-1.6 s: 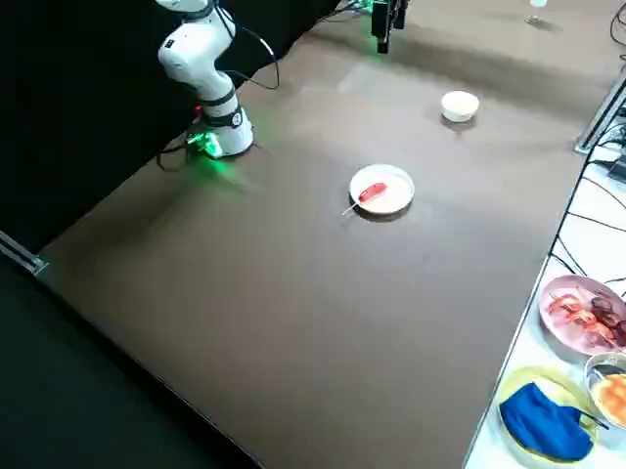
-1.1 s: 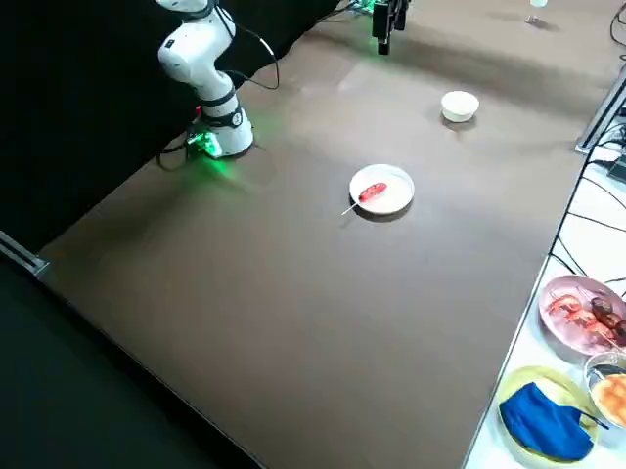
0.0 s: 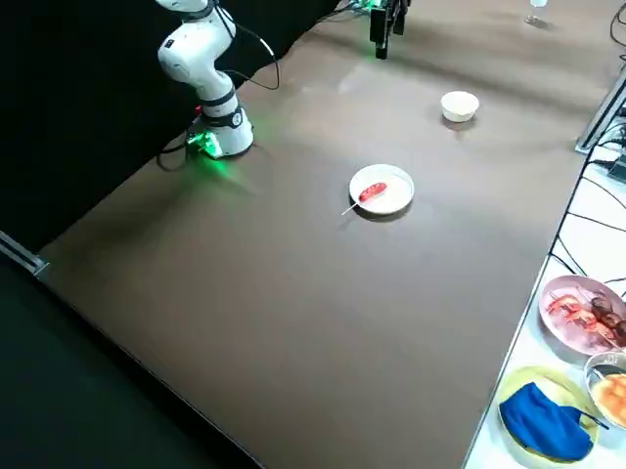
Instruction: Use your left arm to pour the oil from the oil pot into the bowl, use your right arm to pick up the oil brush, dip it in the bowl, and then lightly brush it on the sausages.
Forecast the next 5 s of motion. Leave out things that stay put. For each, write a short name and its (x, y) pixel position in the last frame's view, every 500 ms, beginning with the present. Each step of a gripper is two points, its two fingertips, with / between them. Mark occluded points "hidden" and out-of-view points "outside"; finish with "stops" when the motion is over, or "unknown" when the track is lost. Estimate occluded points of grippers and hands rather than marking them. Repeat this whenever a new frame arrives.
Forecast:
robot's right gripper: (383, 58)/(397, 35) (387, 57)/(401, 34) (387, 57)/(402, 34) (392, 61)/(406, 38) (399, 69)/(412, 46) (399, 66)/(415, 44) (397, 64)/(413, 42) stops

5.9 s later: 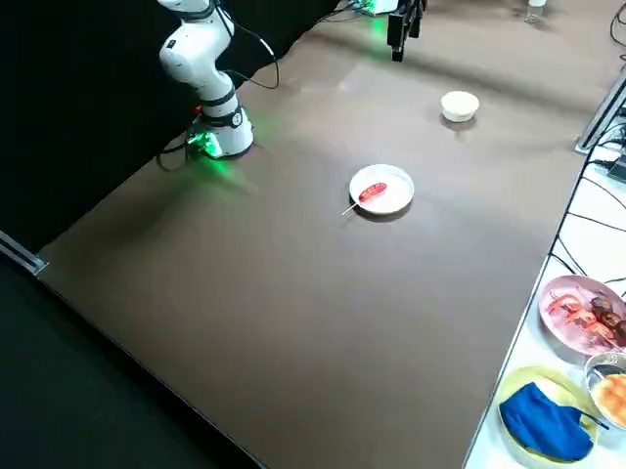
clear oil pot with white lid: (536, 9) (536, 9) (536, 9) (536, 9) (536, 9) (536, 10) (536, 12) (534, 16) (530, 26) (526, 36) (505, 51)
robot's left gripper: outside outside outside outside outside outside (536, 6)/(549, 7) (534, 13)/(546, 17) (523, 25)/(535, 31) (516, 44)/(529, 49) (492, 63)/(506, 68)

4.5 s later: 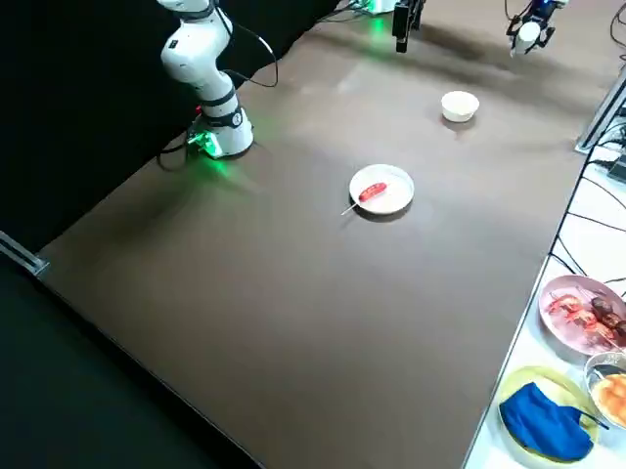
clear oil pot with white lid: (525, 37) (503, 52) (483, 66) (479, 73) (475, 79) (480, 78) (482, 79) (483, 79) (489, 77) (504, 67) (520, 44)
robot's left gripper: (515, 45)/(528, 50) (491, 64)/(505, 69) (474, 79)/(489, 82) (470, 86)/(484, 89) (470, 89)/(484, 91) (475, 88)/(490, 90) (478, 87)/(492, 89) (476, 88)/(491, 90) (483, 86)/(499, 87) (490, 82)/(505, 83) (501, 53)/(513, 59)
robot's right gripper: (402, 51)/(413, 30) (403, 51)/(414, 29) (405, 50)/(416, 28) (407, 47)/(417, 26) (407, 48)/(417, 26) (405, 51)/(417, 29) (404, 52)/(416, 30) (406, 50)/(417, 28) (407, 47)/(418, 26) (407, 49)/(418, 27) (420, 57)/(429, 34)

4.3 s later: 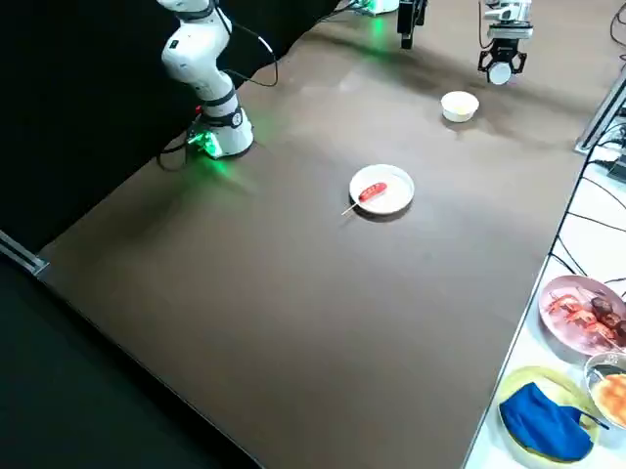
clear oil pot with white lid: (499, 74) (515, 52) (530, 30) (545, 9) (545, 6) (546, 3) (545, 1) (542, 3) (538, 7) stops
robot's left gripper: (490, 84)/(506, 85) (496, 69)/(510, 73) (522, 21)/(534, 28) (540, 5)/(554, 9) outside outside outside outside outside stops
robot's right gripper: (407, 48)/(418, 26) (408, 52)/(418, 31) (443, 73)/(450, 49) (445, 100)/(459, 75) (461, 119)/(471, 95) (463, 117)/(469, 100) (459, 120)/(464, 108) (459, 115)/(462, 108) (461, 111)/(462, 109) (462, 107)/(463, 105) (462, 93)/(462, 92)

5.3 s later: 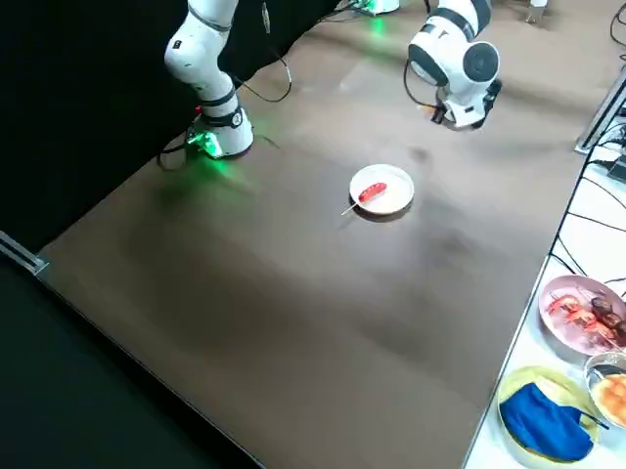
wooden oil brush: (430, 112) (412, 142) (393, 171) (375, 196) (365, 202) (368, 194) (358, 195) (363, 191) (375, 182) (387, 174) (379, 177)
red sausage on a skewer: (370, 194) (369, 195) (368, 195) (366, 196) (357, 198) (352, 198) (351, 197) (350, 195) (348, 193) stops
white round plate: (381, 190) (381, 190) (381, 190) (380, 190) (374, 192) stops
robot's right gripper: (443, 105)/(443, 103) (419, 143)/(420, 142) (398, 172)/(400, 171) (387, 193)/(388, 192) (376, 203)/(378, 203) (372, 196)/(373, 195) (379, 188)/(380, 187) (379, 182)/(380, 181) (385, 184)/(386, 184) (397, 169)/(398, 168) (388, 159)/(388, 158)

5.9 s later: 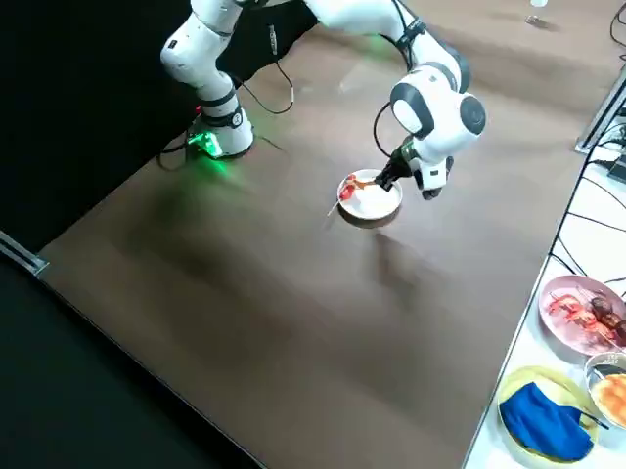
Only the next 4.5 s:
wooden oil brush: (364, 184) (366, 183) (367, 183) (373, 177) (395, 151) (417, 125) hidden hidden hidden hidden
robot's right gripper: (379, 180)/(380, 179) (374, 190)/(375, 189) (385, 177)/(385, 176) (386, 176)/(386, 175) (391, 165)/(392, 164) (425, 124)/(426, 123) (461, 93)/(462, 92) (472, 91)/(473, 90) (465, 103)/(466, 102) (461, 105)/(466, 100)

